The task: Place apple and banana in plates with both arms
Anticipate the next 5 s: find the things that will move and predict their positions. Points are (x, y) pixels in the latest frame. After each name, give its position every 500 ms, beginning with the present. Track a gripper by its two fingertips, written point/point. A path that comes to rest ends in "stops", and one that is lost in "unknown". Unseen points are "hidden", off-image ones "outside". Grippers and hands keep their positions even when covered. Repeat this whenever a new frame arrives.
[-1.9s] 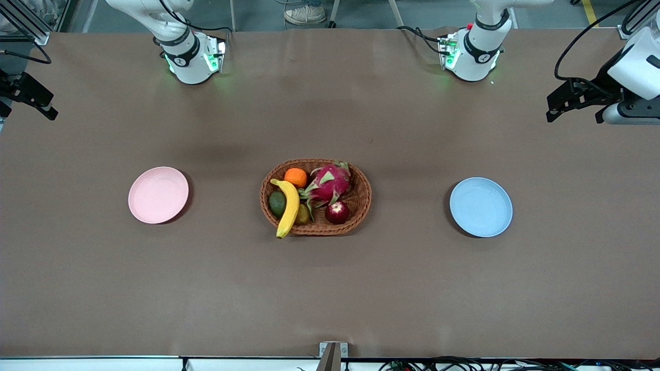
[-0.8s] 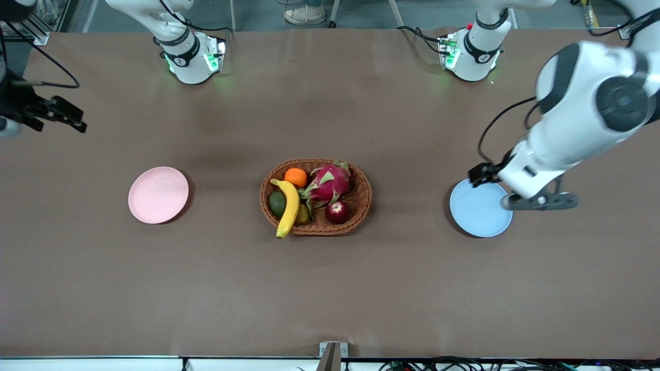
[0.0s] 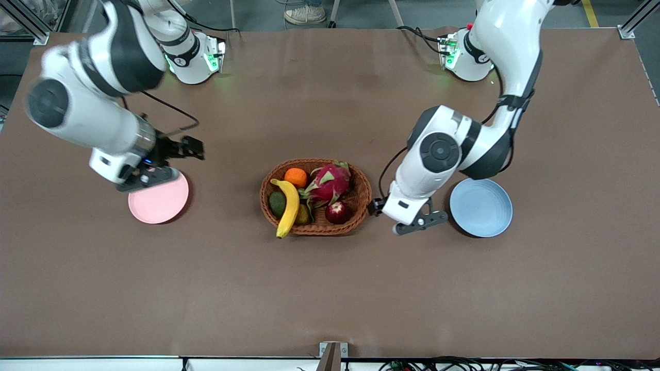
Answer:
red apple: (337, 212) (337, 212) (337, 212) hidden hidden hidden hidden (340, 209) (364, 210) (416, 211) (464, 212)
robot's left gripper: (375, 214)/(405, 206) (341, 224)/(369, 217) (326, 222)/(352, 214) (327, 221)/(349, 213) (324, 217)/(345, 209) (326, 216)/(343, 210) (328, 215)/(344, 209) (332, 211)/(349, 205) (355, 214)/(373, 205) (412, 218)/(432, 210) (458, 219)/(477, 212)
robot's right gripper: (172, 167)/(203, 157) (244, 188)/(270, 183) (260, 203)/(284, 199) (268, 208)/(291, 205) (274, 210)/(297, 207) (277, 210)/(298, 207) (278, 212)/(298, 209) (280, 211)/(300, 208) (284, 210)/(303, 208) (287, 208)/(305, 206) (290, 208)/(304, 205)

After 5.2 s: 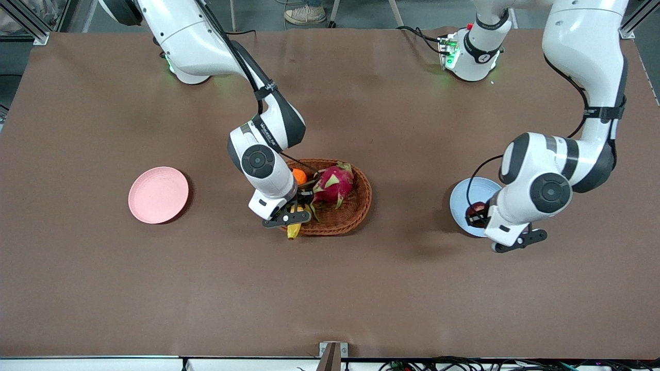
yellow banana: (296, 208) (292, 204) (252, 197) (151, 206) (138, 199) (149, 193) (157, 193) stops
robot's left gripper: (472, 220)/(491, 214) (480, 218)/(498, 213) (474, 212)/(491, 207) (472, 215)/(499, 207) (495, 208)/(527, 199) (538, 183)/(577, 174) (565, 136)/(612, 134) (552, 117)/(598, 115) (551, 117)/(597, 116) (543, 116)/(588, 116) (544, 115)/(589, 117)
robot's right gripper: (291, 208)/(303, 205) (288, 203)/(300, 201) (255, 191)/(268, 191) (143, 209)/(155, 212) (128, 194)/(139, 197) (147, 191)/(158, 193) (153, 190)/(164, 192) (147, 189)/(166, 192) (115, 189)/(144, 193) (27, 190)/(63, 197) outside/(34, 176)

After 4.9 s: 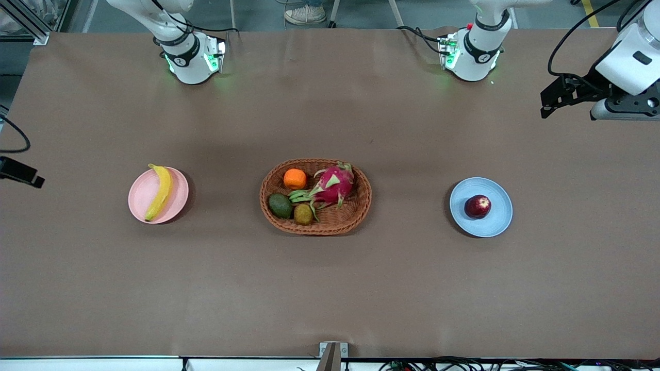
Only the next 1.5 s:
robot's right gripper: outside/(40, 183) outside/(38, 165) (12, 138)/(52, 142) (11, 130)/(52, 134)

